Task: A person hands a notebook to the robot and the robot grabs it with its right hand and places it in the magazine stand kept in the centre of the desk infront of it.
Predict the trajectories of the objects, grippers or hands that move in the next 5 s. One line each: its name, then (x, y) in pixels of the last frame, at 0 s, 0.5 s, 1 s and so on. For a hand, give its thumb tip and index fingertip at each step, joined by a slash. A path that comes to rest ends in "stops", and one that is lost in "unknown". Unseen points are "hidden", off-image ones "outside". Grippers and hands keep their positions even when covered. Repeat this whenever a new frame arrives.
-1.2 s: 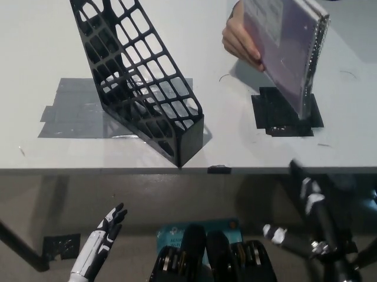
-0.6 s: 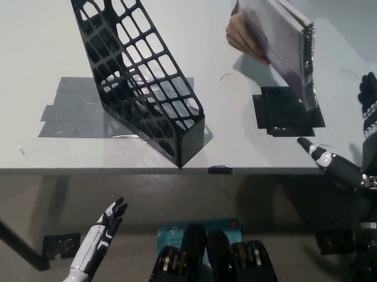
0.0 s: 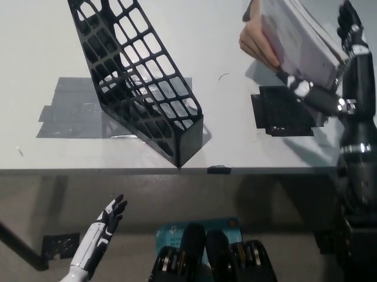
purple spiral notebook: (303, 51) (283, 46) (269, 42) (267, 50) (275, 39) (273, 10) (236, 1) (186, 7) (167, 8) (172, 4) (182, 1)
left robot hand: (105, 211)/(123, 195) (104, 210)/(121, 193) (104, 204)/(122, 188) (104, 201)/(121, 185) (104, 200)/(122, 184) (103, 199)/(121, 182) (103, 196)/(121, 180) stops
right robot hand: (278, 73)/(348, 2) (263, 47)/(328, 3) (259, 40)/(303, 17) (256, 44)/(297, 31) (290, 17)/(330, 14) (310, 0)/(347, 0) (272, 0)/(306, 0) (222, 0)/(253, 0) (201, 0)/(232, 0) (205, 0)/(235, 0) (213, 0)/(242, 0)
human hand: (286, 36)/(279, 65) (264, 40)/(256, 68) (248, 37)/(240, 64) (247, 44)/(238, 71) (236, 50)/(218, 75) outside outside outside outside outside outside

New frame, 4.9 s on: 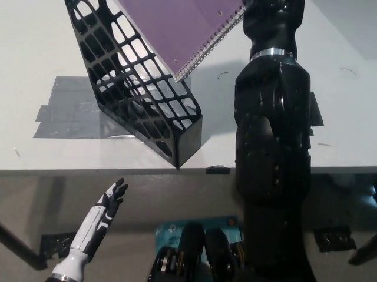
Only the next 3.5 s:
purple spiral notebook: (182, 1) (183, 0) (172, 7) (169, 26) (165, 49) (147, 68) (147, 70) (151, 70)
left robot hand: (105, 195)/(123, 179) (106, 194)/(124, 178) (107, 194)/(125, 178) (108, 190)/(126, 174) (108, 187)/(126, 171) stops
right robot hand: (213, 0)/(243, 0) (212, 0)/(242, 0) (200, 0)/(230, 0) (183, 2)/(216, 2) (164, 19)/(202, 10) (147, 60)/(189, 18) (142, 43)/(205, 5) (180, 11)/(268, 0)

